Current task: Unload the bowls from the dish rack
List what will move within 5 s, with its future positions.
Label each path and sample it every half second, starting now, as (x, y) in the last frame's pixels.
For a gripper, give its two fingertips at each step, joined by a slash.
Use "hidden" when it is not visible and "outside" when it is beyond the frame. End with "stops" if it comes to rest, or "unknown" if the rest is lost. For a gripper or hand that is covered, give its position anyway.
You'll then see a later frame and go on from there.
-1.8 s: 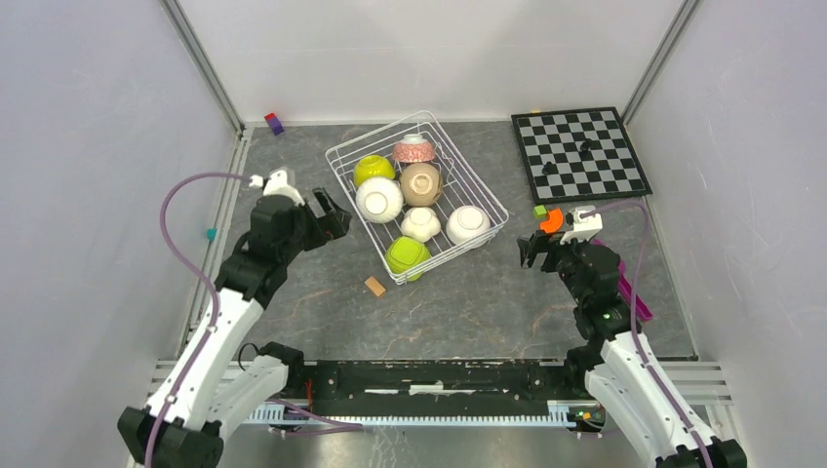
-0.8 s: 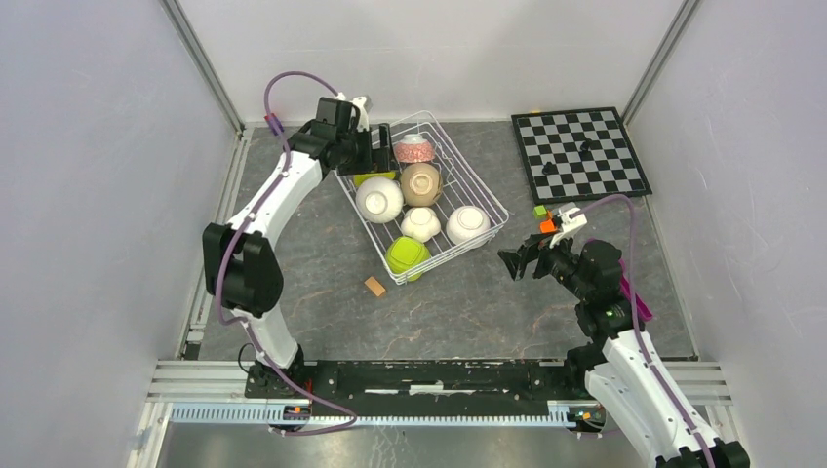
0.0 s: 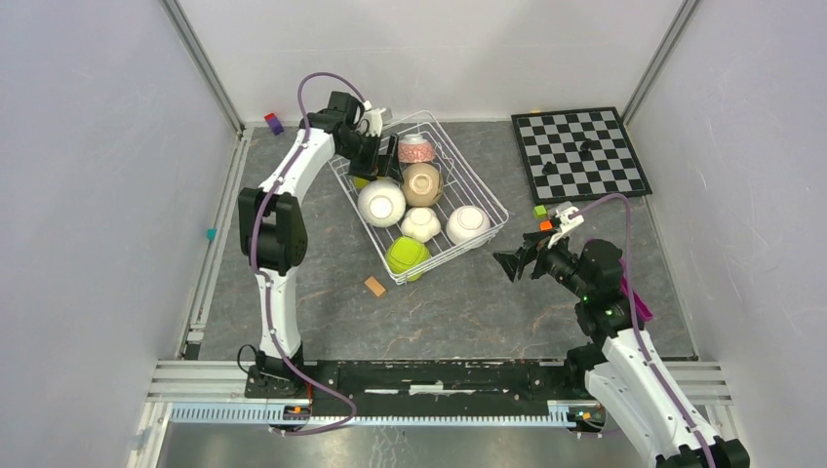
large white bowl: (381, 203) (383, 205) (387, 211) (391, 215) (390, 218) (385, 218) (383, 210) (364, 197) (316, 185) (283, 198) (288, 208)
robot's left gripper: (378, 180)/(403, 182) (381, 186)/(404, 186) (383, 188)/(402, 186) (388, 196)/(405, 194) (393, 205)/(410, 204) (398, 217)/(415, 222) (406, 221)/(406, 221) (396, 193)/(396, 193) (340, 176)/(340, 176) (301, 182)/(301, 182) (308, 201)/(308, 201)
robot's right gripper: (494, 252)/(521, 235) (494, 251)/(521, 234) (495, 251)/(523, 235) (496, 252)/(524, 236) (497, 252)/(525, 236) (497, 253)/(525, 237) (497, 254)/(525, 238) (498, 252)/(527, 237) (500, 250)/(529, 235) (503, 248)/(534, 234) (506, 247)/(538, 233)

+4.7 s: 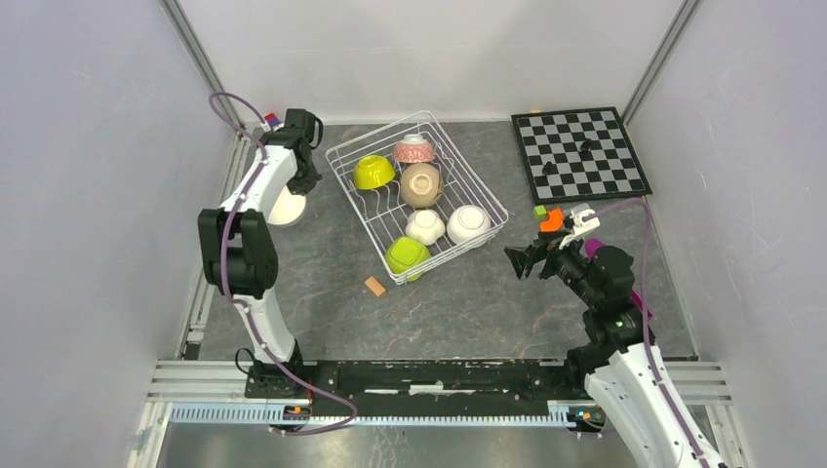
yellow-green round bowl: (373, 172) (373, 172) (373, 172) (373, 172) (373, 172) (373, 172) (373, 171) (370, 164) (369, 160) stops
robot's left gripper: (304, 192)/(304, 192) (310, 202)/(310, 202) (301, 199)/(313, 194) (329, 170)/(365, 174) (353, 158)/(383, 177) (355, 166)/(380, 188) (355, 165)/(379, 188) (356, 159)/(377, 180) (363, 160)/(373, 169) (356, 153)/(366, 161) (356, 150)/(367, 158)

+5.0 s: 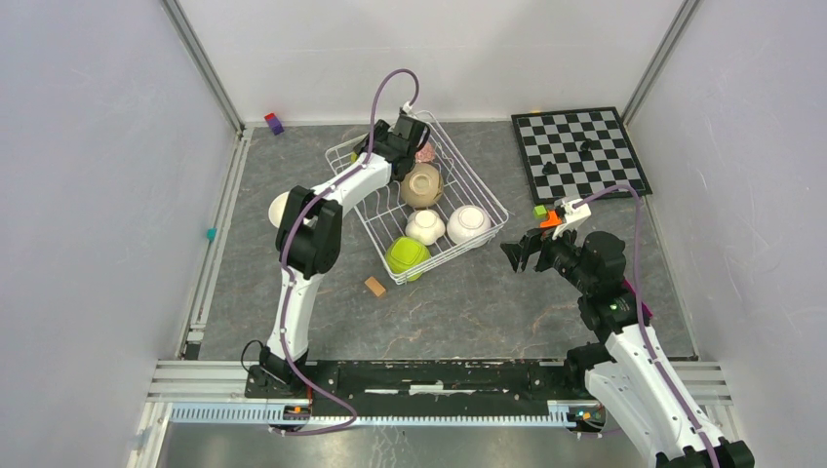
yellow-green round bowl: (368, 156) hidden (372, 164) (370, 161) hidden (340, 159) (312, 212) (315, 246) (303, 253) (294, 257) (294, 257)
robot's left gripper: (355, 149)/(368, 158) (349, 147)/(362, 155) (352, 151)/(357, 153) (352, 153)/(352, 153) (338, 128)/(338, 128) (312, 158)/(312, 158) (288, 226)/(288, 226) (301, 266)/(301, 266) (291, 280)/(291, 280) (286, 286)/(294, 265) (277, 271)/(295, 241)

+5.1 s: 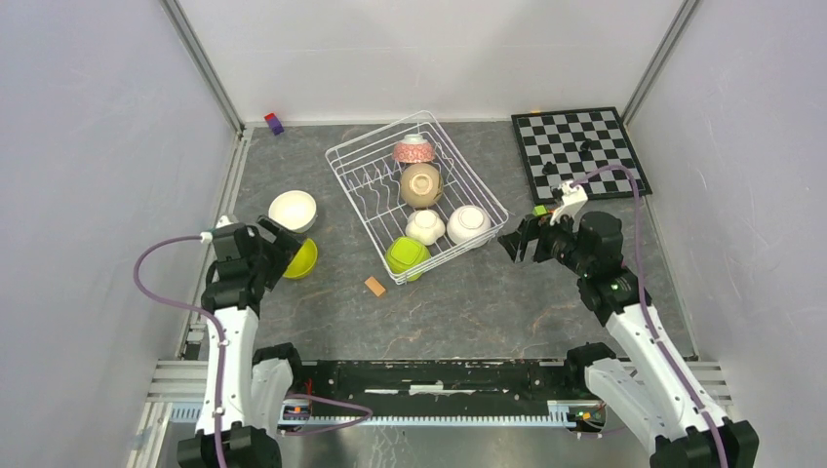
white wire dish rack: (416, 195) (416, 195) (416, 195) (416, 195) (424, 201) (440, 212) (450, 220) stops
pink patterned bowl: (413, 149) (413, 149) (413, 149) (413, 149) hidden hidden (461, 180) hidden hidden hidden hidden
tan bowl: (420, 184) (420, 184) (420, 184) (420, 184) (430, 191) (448, 204) (458, 213) stops
small white scalloped bowl: (425, 226) (425, 226) (425, 226) (425, 226) (431, 233) (442, 246) (447, 255) stops
medium white bowl: (468, 225) (468, 225) (468, 225) (468, 225) (474, 235) (486, 254) (492, 267) stops
lime green square bowl: (408, 257) (408, 257) (408, 257) (408, 257) (412, 263) (418, 274) (420, 281) stops
robot's left gripper: (286, 265)/(304, 237) (329, 245)/(355, 231) (342, 237)/(369, 225) (360, 236)/(381, 228) (375, 232)/(375, 232) (387, 242)/(387, 242) (392, 247)/(392, 247) (389, 247)/(396, 246) stops
robot's right gripper: (499, 237)/(527, 228) (473, 216)/(503, 201) (454, 181)/(480, 156) (418, 137)/(435, 105) (413, 164)/(423, 132) (424, 180)/(431, 147) (442, 184)/(449, 150) (455, 186)/(463, 152) (464, 181)/(473, 154) (478, 159)/(480, 156) (477, 162)/(483, 153)

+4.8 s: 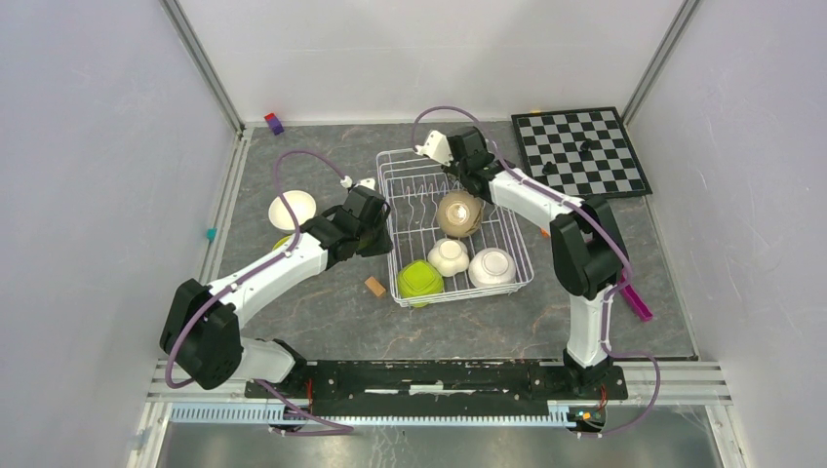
white wire dish rack: (452, 221) (452, 221) (452, 221) (452, 221) (432, 212) (413, 208) stops
pink patterned bowl: hidden hidden hidden (512, 125) (523, 170) (502, 178) (500, 169) stops
tan bowl: (460, 215) (460, 215) (460, 215) (460, 215) (441, 205) (421, 197) stops
small white scalloped bowl: (448, 257) (448, 257) (448, 257) (448, 257) (430, 247) (416, 240) stops
medium white bowl: (492, 269) (492, 269) (492, 269) (492, 269) (472, 259) (458, 246) stops
lime green square bowl: (420, 282) (420, 282) (420, 282) (420, 282) (400, 272) (391, 267) stops
robot's left gripper: (384, 246)/(391, 245) (382, 246)/(392, 244) (378, 238)/(395, 234) (387, 232)/(388, 232) (368, 221)/(368, 221) (351, 221)/(351, 221) (339, 222)/(356, 214) (336, 219)/(357, 211) (335, 217)/(356, 212) (337, 225)/(361, 223) (336, 232)/(370, 234)
robot's right gripper: (478, 165)/(484, 155) (481, 152)/(481, 152) (485, 140)/(485, 140) (538, 122)/(538, 122) (548, 180)/(548, 180) (523, 190)/(523, 190) (517, 183)/(517, 183) (518, 185)/(520, 187) (526, 168)/(537, 176) (541, 158)/(557, 163) (506, 186)/(537, 184)

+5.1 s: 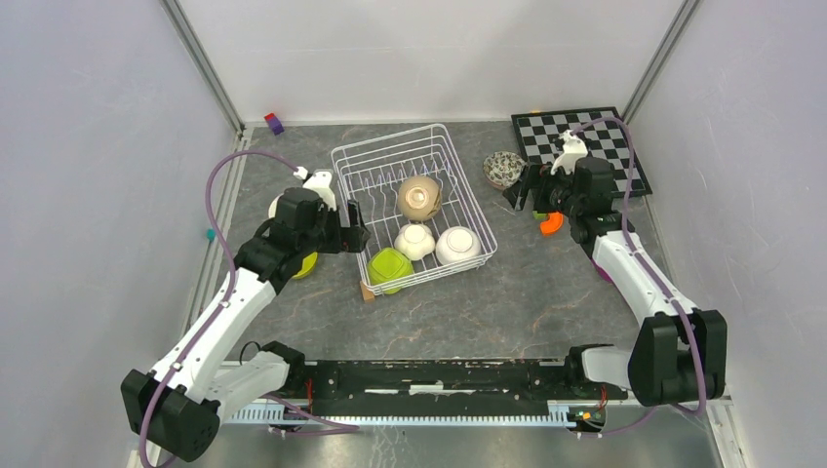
robot's left gripper: (333, 232)/(368, 233) (336, 234)/(370, 236) (343, 216)/(377, 218) (347, 227)/(377, 229) (350, 230)/(380, 232) (347, 232)/(378, 234) (347, 240)/(371, 242) (350, 242)/(369, 243) (350, 243)/(368, 244) (342, 237)/(361, 239) (340, 239)/(359, 241)
robot's right gripper: (505, 191)/(535, 190) (499, 191)/(531, 189) (459, 194)/(491, 181) (436, 183)/(465, 168) (425, 191)/(452, 181) (419, 192)/(446, 190) (417, 199)/(441, 196) (404, 210)/(425, 199) (393, 208)/(414, 193) (408, 170)/(432, 152) (403, 186)/(422, 165)

